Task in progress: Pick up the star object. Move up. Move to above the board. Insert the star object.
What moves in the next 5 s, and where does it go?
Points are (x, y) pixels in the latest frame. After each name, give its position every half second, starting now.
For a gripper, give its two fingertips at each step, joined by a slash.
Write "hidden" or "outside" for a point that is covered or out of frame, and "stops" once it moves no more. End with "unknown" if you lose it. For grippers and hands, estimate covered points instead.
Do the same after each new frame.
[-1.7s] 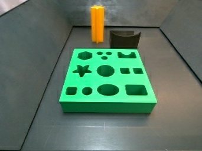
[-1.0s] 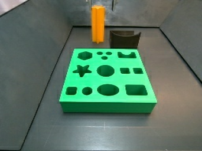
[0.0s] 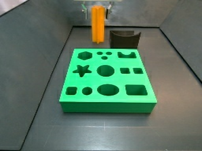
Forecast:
orange star peg: (98, 24) (98, 24) (98, 24) (98, 24) (98, 23) (98, 18) (99, 9) (102, 3) (102, 2) (100, 2) (98, 3)
gripper: (107, 19)/(88, 19) (106, 19)/(89, 20) (103, 20)/(93, 20) (102, 20)/(94, 21) (102, 19)/(94, 20) (102, 13)/(94, 14) (103, 0)/(95, 1) outside outside outside outside

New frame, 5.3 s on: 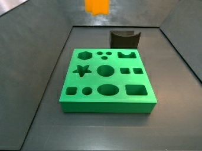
orange star peg: (97, 3) (97, 4) (97, 11) (94, 18) (91, 25) (89, 31) (86, 36) (83, 40) (80, 44) (79, 45) (79, 45)
gripper: outside outside outside (104, 3)/(88, 4) (98, 13)/(83, 14) (97, 23)/(81, 25) (94, 29)/(79, 31) (91, 34)/(76, 36) (87, 38)/(72, 40) stops

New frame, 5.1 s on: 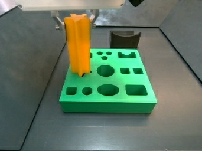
orange star peg: (79, 45) (79, 45) (80, 45) (80, 45) (82, 47) (83, 49) (84, 52) (85, 53) (85, 53) (84, 54) (83, 54)
gripper: (86, 39)/(71, 40) (86, 39)/(71, 41) (87, 39)/(72, 41) (87, 39)/(72, 41) (90, 44)/(75, 45) (91, 52)/(77, 53) (90, 54)/(77, 55) (91, 53)/(78, 55) (91, 54)/(78, 56) stops

